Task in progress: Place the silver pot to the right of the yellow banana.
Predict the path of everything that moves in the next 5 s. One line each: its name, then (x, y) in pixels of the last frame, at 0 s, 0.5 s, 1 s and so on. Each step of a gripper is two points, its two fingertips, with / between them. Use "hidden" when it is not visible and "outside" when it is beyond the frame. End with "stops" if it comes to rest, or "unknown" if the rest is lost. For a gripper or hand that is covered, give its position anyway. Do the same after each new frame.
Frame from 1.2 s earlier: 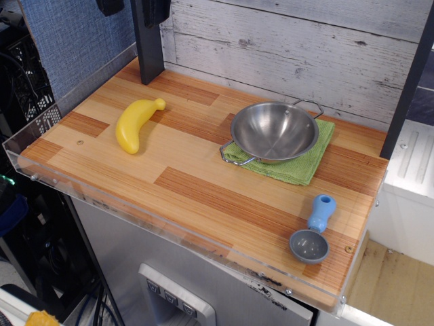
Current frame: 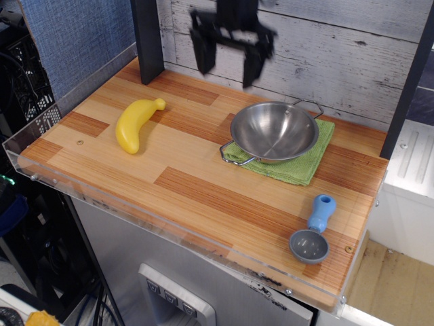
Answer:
silver pot: (274, 132) (274, 132) (274, 132) (269, 131) (246, 128) (222, 124) (199, 121) (190, 144) (170, 144) (152, 140) (152, 142)
black robot gripper: (204, 74)/(247, 88) (215, 110)/(255, 123) (215, 123)/(255, 134) (223, 130)/(240, 135) (200, 123)/(215, 128) (177, 117)/(190, 122) (154, 111)/(164, 115) (147, 135)/(156, 139) (127, 137)/(136, 141) (109, 135)/(131, 141) (105, 122)/(145, 129)

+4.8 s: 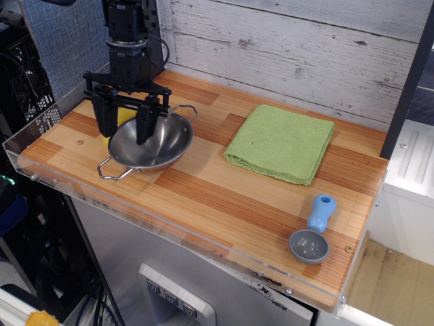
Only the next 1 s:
black robot gripper: (108, 137)/(141, 144) (96, 86)/(142, 93) (75, 24)/(122, 31)

